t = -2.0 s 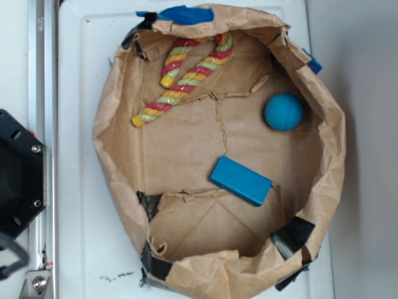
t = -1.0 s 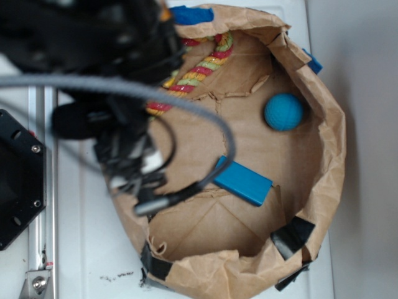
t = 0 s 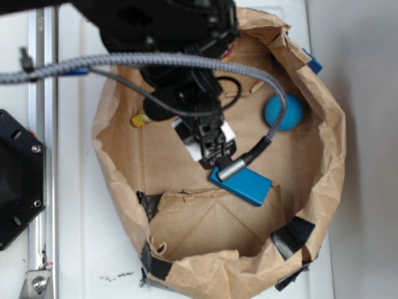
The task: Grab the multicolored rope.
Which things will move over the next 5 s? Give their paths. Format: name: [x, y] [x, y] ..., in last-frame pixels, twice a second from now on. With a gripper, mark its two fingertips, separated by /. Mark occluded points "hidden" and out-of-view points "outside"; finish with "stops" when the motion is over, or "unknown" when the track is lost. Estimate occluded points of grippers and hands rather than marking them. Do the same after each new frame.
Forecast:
robot's right gripper: [175, 97]/[213, 165] [205, 121]/[241, 173] [200, 112]/[235, 159] [217, 76]/[251, 122] [220, 59]/[255, 105] [212, 71]/[246, 118] [210, 91]/[246, 138] [204, 86]/[241, 133] [203, 72]/[240, 118] [192, 72]/[229, 118] [195, 77]/[230, 122]

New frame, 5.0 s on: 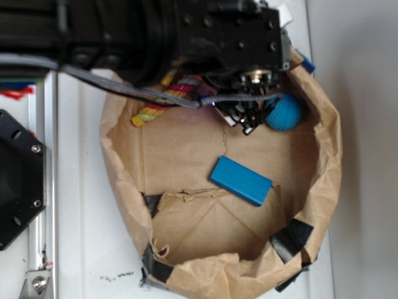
robot's right gripper: [195, 77]/[230, 122] [215, 82]/[248, 127] [219, 83]/[250, 129] [220, 79]/[250, 125] [205, 74]/[235, 119] [208, 71]/[238, 117] [215, 68]/[243, 112] [220, 73]/[245, 117] [220, 73]/[243, 118] [220, 73]/[243, 120] [220, 81]/[242, 128]

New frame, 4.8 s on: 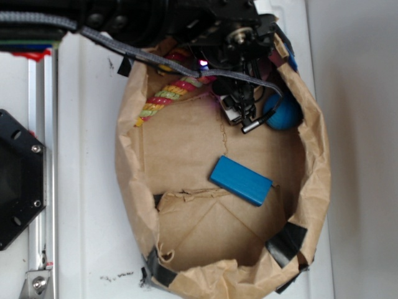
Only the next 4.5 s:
multicolored twisted rope: [185, 75] [185, 75] [187, 75] [191, 75] [194, 75] [195, 74] [199, 74] [202, 73] [201, 73] [193, 97]
blue dimpled ball: [282, 111] [282, 112] [282, 112] [283, 113] [283, 113] [281, 109] [282, 106] [282, 104] [281, 103] [281, 96]
robot's right gripper: [218, 77]/[241, 124] [225, 80]/[248, 129] [227, 76]/[251, 124] [230, 80]/[252, 126] [233, 88]/[253, 133] [236, 91]/[253, 128] [237, 90]/[251, 120] [243, 93]/[252, 112] [243, 93]/[252, 112] [229, 118]/[236, 139]

